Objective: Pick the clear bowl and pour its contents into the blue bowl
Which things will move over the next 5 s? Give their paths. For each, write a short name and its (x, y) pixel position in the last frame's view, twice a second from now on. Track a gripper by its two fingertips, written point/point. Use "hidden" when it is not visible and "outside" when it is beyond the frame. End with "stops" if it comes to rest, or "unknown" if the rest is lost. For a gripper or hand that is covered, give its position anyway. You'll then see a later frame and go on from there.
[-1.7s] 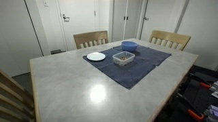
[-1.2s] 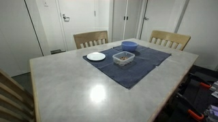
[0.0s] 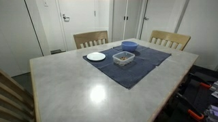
black robot gripper: outside outside outside outside (126, 7)/(134, 11) (123, 11)/(131, 14) (118, 18)/(127, 20) (115, 25)/(124, 26) (114, 31)/(124, 31) (113, 36)/(123, 35) (111, 41)/(121, 40)

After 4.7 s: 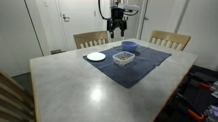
black robot gripper: (112, 38)/(122, 37) (110, 43)/(121, 41) (110, 48)/(121, 47) (110, 51)/(120, 50) (109, 54)/(119, 52) (110, 57)/(119, 55) (111, 61)/(119, 59) (111, 62)/(120, 59) (114, 62)/(119, 60) (116, 61)/(117, 60) (116, 60)/(117, 59)

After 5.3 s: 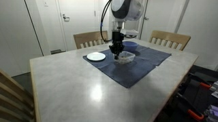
clear plastic container: (124, 58) (125, 57) (126, 57) (128, 54) (130, 49) (131, 45) (132, 41) (132, 37) (131, 37) (131, 36) (130, 35)
brown snack pieces: (124, 60) (125, 60) (126, 60) (128, 57) (130, 53) (131, 48) (131, 43) (130, 40) (130, 39) (129, 39) (128, 37)
black robot gripper: (116, 60)/(117, 59) (117, 58)/(118, 58) (118, 57)/(119, 56) (119, 54)/(121, 53) (122, 49)/(123, 49) (124, 44)/(125, 44) (125, 40)/(127, 40) (125, 37)/(127, 36) (125, 36)/(126, 36) (125, 35)/(126, 35) (124, 33)/(126, 33)

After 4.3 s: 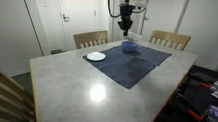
clear plastic container: (131, 37) (131, 35) (130, 34) (129, 33) (126, 32) (124, 32) (124, 34) (123, 35) (123, 35) (124, 34) (125, 33)
brown snack pieces: (130, 39) (129, 38) (128, 36) (127, 34) (125, 35) (123, 35) (124, 37) (123, 39) (124, 39) (125, 39) (125, 38)
black robot gripper: (125, 36)/(126, 36) (125, 34)/(126, 34) (124, 32)/(125, 32) (124, 31)/(125, 31) (122, 30)/(123, 30) (120, 30)/(122, 30) (121, 32)/(122, 32) (120, 33)/(122, 33) (121, 33)/(122, 33) (123, 32)/(124, 32) (124, 30)/(125, 30)

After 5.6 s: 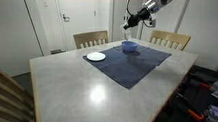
clear plastic container: (126, 32) (128, 31) (129, 31) (130, 31) (130, 31) (131, 31) (130, 31) (130, 31) (130, 32) (131, 32) (131, 30)
black robot gripper: (124, 28)/(125, 28) (126, 26)/(127, 26) (128, 26)/(128, 26) (129, 26)/(130, 26) (130, 26)/(131, 27) (131, 26)/(132, 27) stops

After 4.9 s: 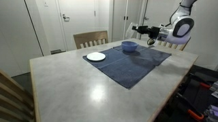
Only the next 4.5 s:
clear plastic container: (131, 30) (132, 30) (131, 30) (131, 30) (129, 32) (127, 35) (127, 38) (127, 41) (129, 41) (129, 39)
black robot gripper: (132, 27)/(133, 28) (132, 27)/(133, 27) (132, 27)/(133, 27) (131, 27)/(132, 28) (129, 28)/(130, 29) (126, 31)/(127, 31) (123, 34)/(124, 35) (122, 37)/(123, 37) stops

